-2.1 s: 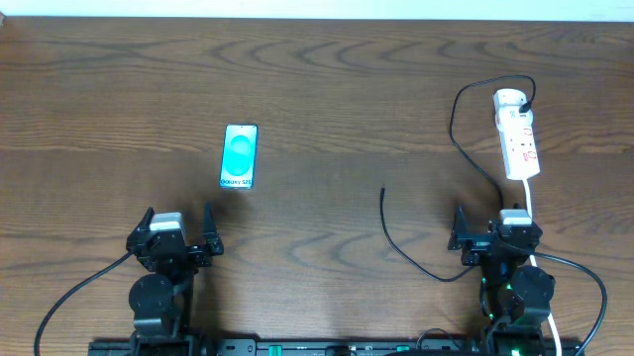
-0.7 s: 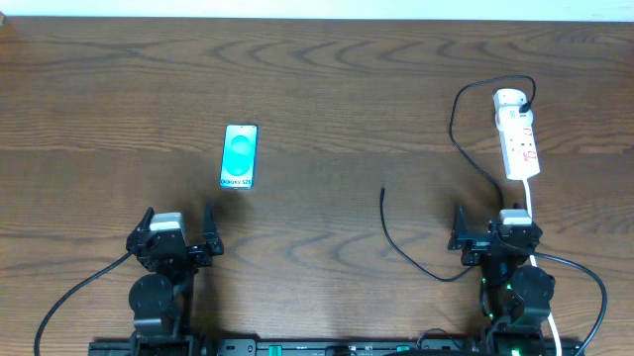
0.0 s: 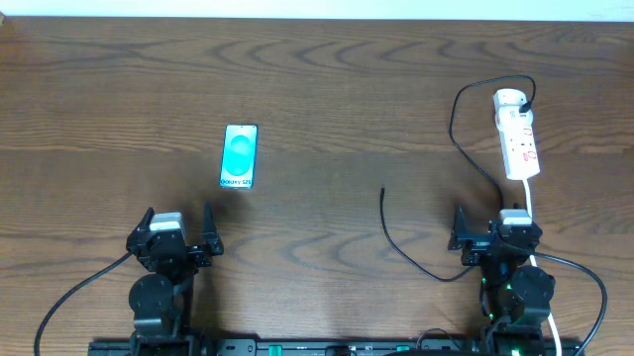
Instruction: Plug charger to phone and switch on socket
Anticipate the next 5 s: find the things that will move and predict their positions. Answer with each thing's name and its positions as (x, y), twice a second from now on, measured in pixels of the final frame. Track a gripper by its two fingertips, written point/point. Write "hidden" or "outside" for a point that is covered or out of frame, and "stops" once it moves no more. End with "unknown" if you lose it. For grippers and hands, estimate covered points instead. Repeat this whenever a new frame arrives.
robot's left gripper: (155, 210)/(207, 206) (155, 210)/(207, 206) (155, 210)/(207, 206) (157, 209)/(208, 204) (156, 163)/(210, 158) (195, 158)/(239, 151) (185, 134)/(231, 125) (175, 114)/(225, 103) (186, 116)/(237, 109) (198, 133)/(245, 129) (198, 138)/(245, 134)

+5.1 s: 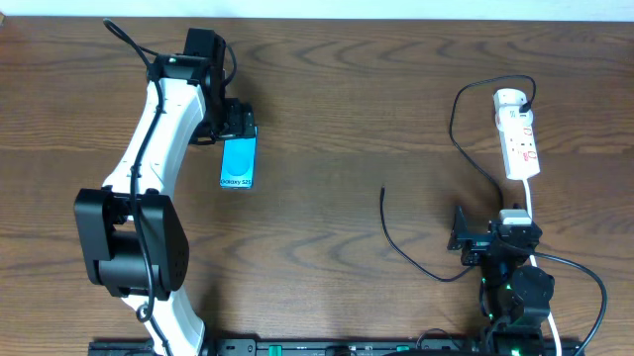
robot's left gripper: (199, 138)/(245, 134) (204, 138)/(250, 136) (210, 149)/(254, 147) (211, 150)/(254, 147) (219, 149)/(262, 148) (220, 154)/(263, 153) (221, 151)/(264, 150) (222, 154)/(264, 156) (223, 150)/(265, 151) stops

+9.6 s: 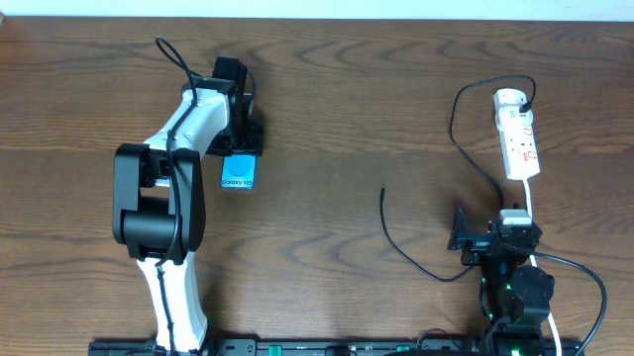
smartphone with blue screen: (240, 156) (241, 158) (245, 162) (255, 149) (266, 136) (268, 126) (275, 111) (279, 105) (278, 104) (266, 119) (258, 141)
robot's left gripper: (228, 151)/(257, 153) (229, 153)/(257, 155) (232, 157)/(260, 158) (242, 143)/(270, 142) (252, 132)/(280, 123) (265, 134)/(282, 107) (272, 125)/(274, 88) (278, 121)/(278, 83) (277, 121)/(277, 83) (258, 131)/(268, 99) (238, 159)/(261, 135)

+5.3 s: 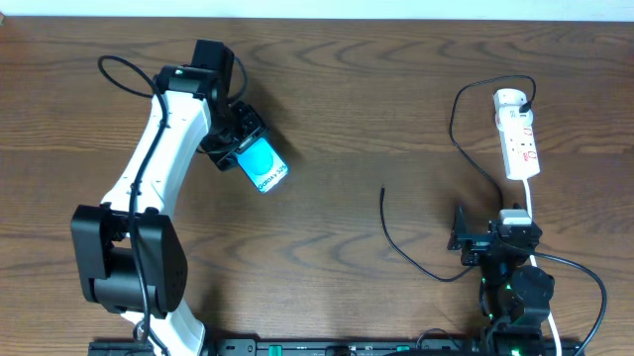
smartphone with blue screen: (254, 154) (253, 156) (253, 156) (253, 156) (255, 156) (264, 154) (271, 152) (276, 151) stops
robot's left gripper: (238, 160)/(264, 140) (237, 161)/(263, 141) (237, 161)/(264, 141) (238, 161)/(264, 141) (239, 162)/(263, 140) (249, 165)/(267, 137) (267, 166)/(278, 135) (273, 165)/(282, 133) stops
robot's right gripper: (458, 206)/(511, 206) (463, 194)/(517, 195) (458, 170)/(511, 164) (422, 129)/(458, 136) (394, 114)/(407, 128) (359, 115)/(375, 127) (337, 120)/(360, 130) (327, 120)/(351, 129) (302, 134)/(327, 140) (297, 136)/(324, 142) (292, 137)/(318, 144)

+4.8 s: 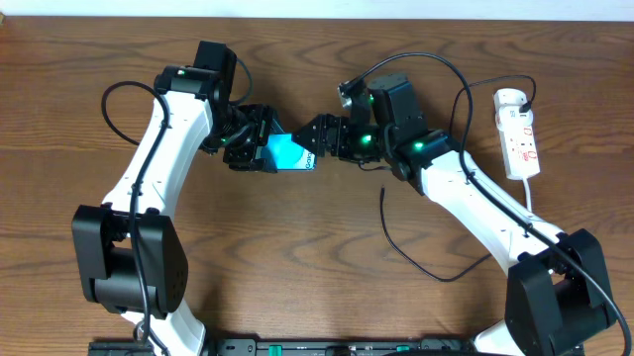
smartphone with blue screen: (279, 151) (279, 151) (279, 151) (280, 151) (280, 150) (280, 149) (280, 150) (280, 150) (284, 152) (289, 154) (293, 156)
robot's right gripper: (294, 136)/(321, 143) (292, 137)/(315, 144) (289, 141)/(308, 147) (284, 147)/(301, 151) (286, 147)/(300, 151) (287, 148)/(299, 150) (291, 149)/(301, 152) (296, 150)/(306, 152) stops

